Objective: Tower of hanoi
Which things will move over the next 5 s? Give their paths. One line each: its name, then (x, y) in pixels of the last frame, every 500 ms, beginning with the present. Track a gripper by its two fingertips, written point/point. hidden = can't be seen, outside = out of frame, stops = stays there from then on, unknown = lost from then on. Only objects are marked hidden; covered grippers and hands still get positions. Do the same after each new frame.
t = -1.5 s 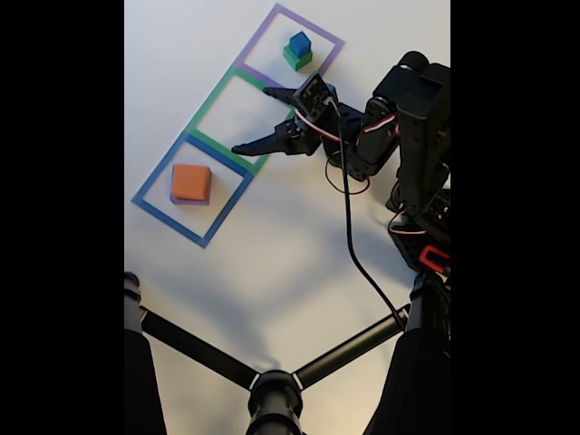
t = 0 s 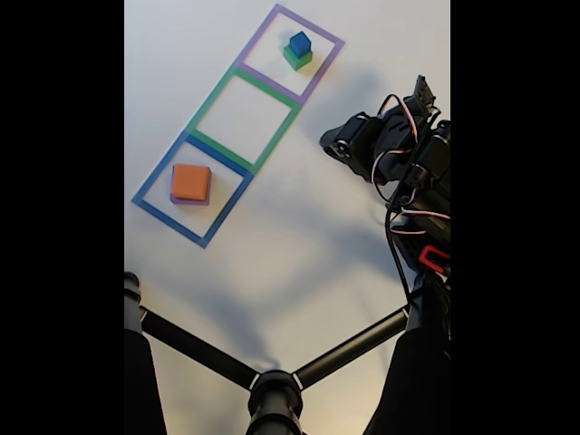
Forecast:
black robot gripper: (321, 142)/(327, 139) (321, 142)/(327, 139) (321, 142)/(327, 139) (321, 142)/(327, 139) (321, 138)/(328, 134) (323, 110)/(330, 106) (325, 55)/(333, 52) (331, 11)/(341, 8) (352, 9)/(367, 6) (363, 11)/(401, 6) (339, 30)/(383, 14)

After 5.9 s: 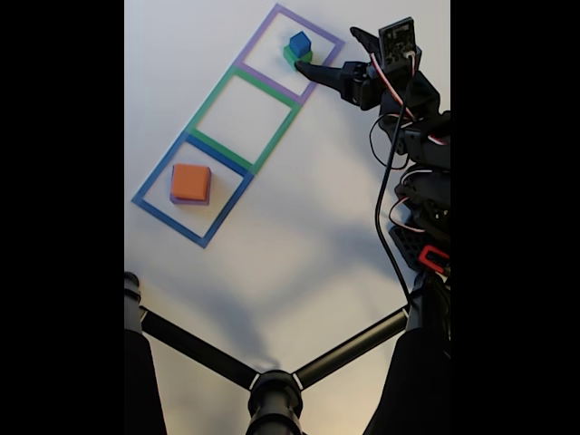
small blue cube: (300, 44) (300, 44) (300, 44) (300, 44) (300, 44) (300, 44) (305, 41) (307, 41) (310, 44) (326, 42) (352, 61)
black robot gripper: (295, 64)/(352, 28) (286, 63)/(340, 27) (277, 62)/(329, 25) (271, 61)/(321, 24) (272, 56)/(316, 27) (281, 48)/(314, 27) (291, 42)/(314, 30) (294, 42)/(312, 32) (297, 47)/(315, 36) (312, 49)/(330, 37) (338, 72)/(357, 57)

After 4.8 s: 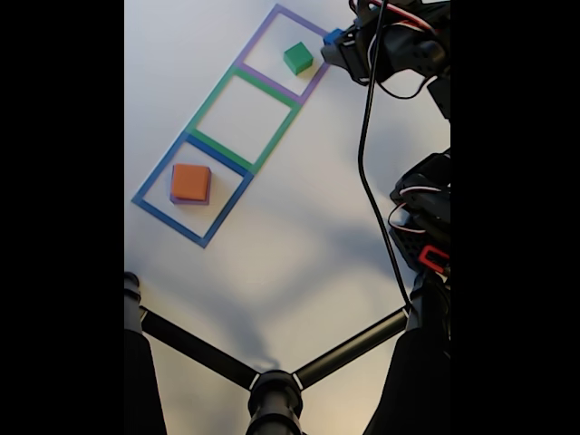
small blue cube: (335, 41) (358, 81) (307, 82) (273, 90) (262, 103) (256, 108) stops
black robot gripper: (322, 51)/(340, 38) (344, 93)/(364, 76) (295, 92)/(314, 73) (261, 97)/(277, 80) (250, 109)/(266, 92) (241, 121)/(259, 97) (228, 118)/(252, 85) (245, 79)/(267, 53) (354, 47)/(375, 36) (356, 48)/(412, 20) (334, 59)/(394, 26)

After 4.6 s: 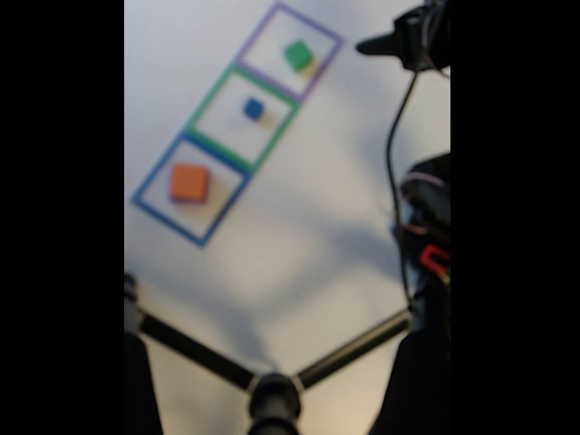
green cube: (298, 58) (298, 58) (298, 58) (298, 58) (298, 58) (298, 58) (298, 58) (298, 58) (299, 57) (296, 51) (289, 48)
black robot gripper: (356, 48)/(420, 16) (328, 62)/(388, 28) (300, 76)/(356, 40) (283, 77)/(336, 40) (271, 77)/(322, 39) (267, 79)/(315, 43) (269, 77)/(311, 47) (278, 68)/(308, 48) (283, 63)/(307, 48) (281, 57)/(305, 42) (274, 56)/(299, 38)

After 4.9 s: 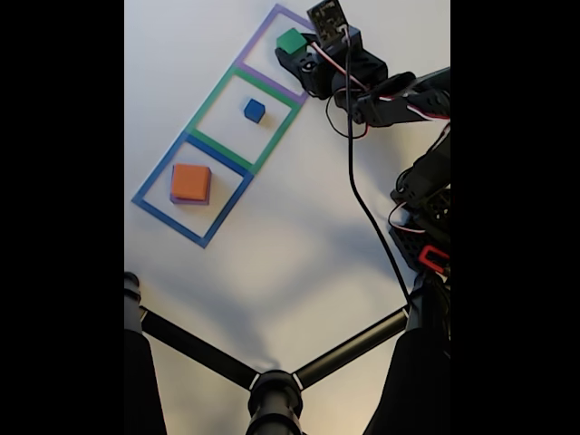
green cube: (292, 43) (279, 65) (266, 87) (253, 109) (215, 128) (207, 140) (207, 149) (201, 155) (192, 162) (188, 172) (188, 174)
black robot gripper: (276, 51)/(301, 34) (265, 77)/(289, 54) (254, 103)/(277, 73) (243, 130)/(266, 92) (205, 145)/(219, 111) (196, 157)/(209, 123) (195, 166)/(208, 134) (189, 172)/(202, 141) (181, 177)/(194, 146) (178, 187)/(188, 155) (179, 189)/(188, 156)

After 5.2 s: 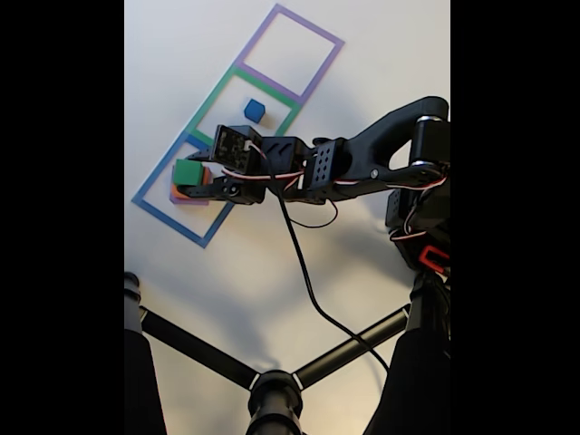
black robot gripper: (179, 189)/(188, 157) (177, 208)/(187, 158) (167, 159)/(175, 126) (204, 105)/(212, 87) (270, 73)/(285, 55) (272, 82)/(302, 52) (275, 91)/(319, 50) (259, 109)/(301, 61) (244, 127)/(283, 73) (245, 133)/(282, 80) (237, 144)/(270, 90)

